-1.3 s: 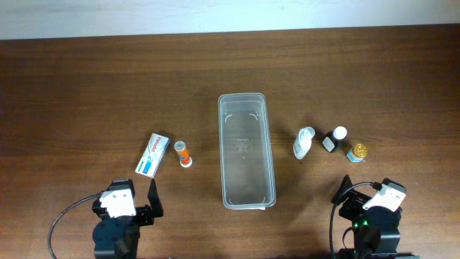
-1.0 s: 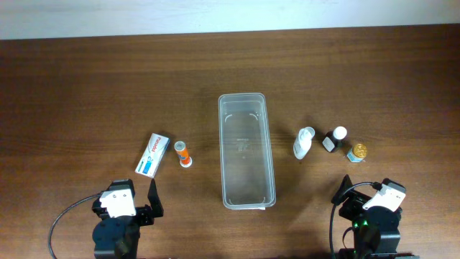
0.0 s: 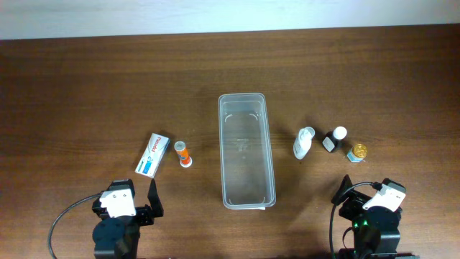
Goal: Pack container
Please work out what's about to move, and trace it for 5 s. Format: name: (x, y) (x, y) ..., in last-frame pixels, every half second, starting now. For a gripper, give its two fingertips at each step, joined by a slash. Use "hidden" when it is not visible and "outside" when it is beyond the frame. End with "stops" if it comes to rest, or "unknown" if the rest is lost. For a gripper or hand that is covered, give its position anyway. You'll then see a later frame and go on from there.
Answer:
white bottle with clear cap: (303, 142) (303, 142) (303, 142) (303, 142) (303, 142) (304, 142) (305, 142) (262, 109) (242, 117) (238, 119) (233, 122)
robot's right gripper: (347, 177)/(380, 192) (347, 172)/(379, 187) (335, 155)/(371, 160) (321, 106)/(358, 111) (295, 126)/(323, 129) (301, 134)/(314, 135) (306, 129)/(311, 129) (263, 105)/(268, 104) (239, 112)/(243, 111) (232, 113)/(236, 112) (227, 110)/(243, 108)

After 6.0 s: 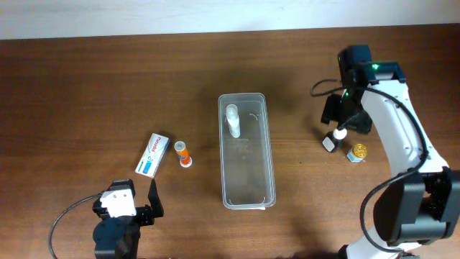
dark bottle with white cap: (334, 140) (333, 142) (331, 142) (275, 111) (253, 122) (247, 116) (241, 112) stops
robot's right gripper: (330, 123)/(353, 129) (332, 131)/(345, 135) (334, 130)/(339, 131) (278, 106)/(282, 106) (252, 112)/(257, 112) (247, 111)/(258, 111) (283, 108)/(307, 109) (324, 110)/(348, 116) (275, 121)/(307, 120) (326, 128)/(365, 138) (346, 144)/(373, 159)

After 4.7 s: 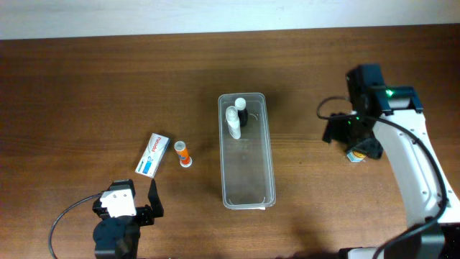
small jar with gold lid: (357, 153) (357, 153) (357, 153) (357, 153) (357, 154) (358, 157) (321, 135) hidden hidden (233, 172) (234, 172)
robot's right gripper: (330, 139)/(361, 150) (345, 145)/(370, 159) (349, 147)/(368, 159) (352, 148)/(369, 159) (352, 147)/(366, 157) (353, 155)/(361, 160) (320, 132)/(329, 135) (258, 142)/(268, 141) (230, 163)/(239, 162) (223, 167)/(240, 164) (229, 162)/(251, 158)

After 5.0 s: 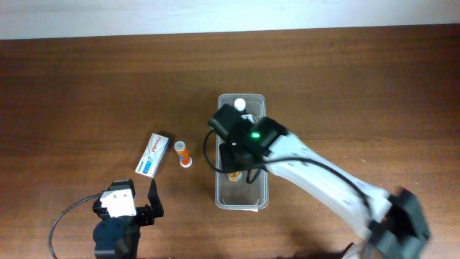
orange tube: (183, 154) (183, 154) (183, 154) (183, 154) (183, 154) (183, 154) (183, 154) (183, 154) (183, 154) (187, 147) (207, 133)
robot's left gripper: (115, 187)/(153, 181) (115, 187)/(153, 181) (110, 175)/(149, 170) (100, 157)/(143, 153) (119, 113)/(158, 110) (158, 130)/(190, 128) (170, 139)/(197, 142) (170, 141)/(194, 144) (177, 148)/(190, 149) (176, 153)/(183, 154) (210, 122)/(219, 125)
robot's right gripper: (229, 162)/(251, 158) (315, 122)/(353, 138) (360, 127)/(394, 152) stops

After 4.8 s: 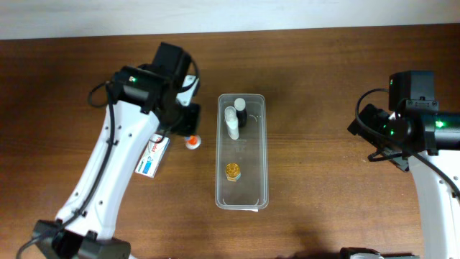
orange tube: (190, 135) (231, 129) (244, 127) (251, 125) (254, 122) stops
white Panadol box: (152, 155) (152, 155) (152, 155) (152, 155) (152, 155) (152, 155) (152, 155) (152, 155) (152, 155) (153, 156) (162, 155)
robot's left gripper: (185, 125)/(194, 127) (233, 122)/(241, 126) (242, 122)/(249, 126) (248, 118)/(255, 122) (250, 112)/(260, 118) (248, 107)/(263, 116) (235, 105)/(254, 115) (154, 100)/(184, 101) (145, 146)/(174, 146) (145, 156)/(166, 156) (154, 154)/(167, 153)

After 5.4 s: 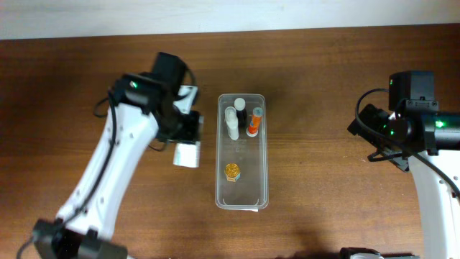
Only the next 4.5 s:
white Panadol box: (188, 142) (248, 163) (253, 170) (253, 172) stops
robot's left gripper: (181, 137)/(196, 138) (247, 152)/(262, 156) (250, 163)/(265, 165) (245, 162)/(265, 164) (199, 135)/(227, 134) (93, 126)/(137, 109) (94, 119)/(137, 102) stops
robot's right gripper: (359, 127)/(393, 152) (359, 127)/(393, 152) (359, 127)/(393, 152) (359, 127)/(393, 152) (359, 127)/(393, 152) (359, 127)/(393, 152) (359, 127)/(393, 152) (383, 128)/(419, 157) (359, 171)/(396, 187) (334, 180)/(366, 191)

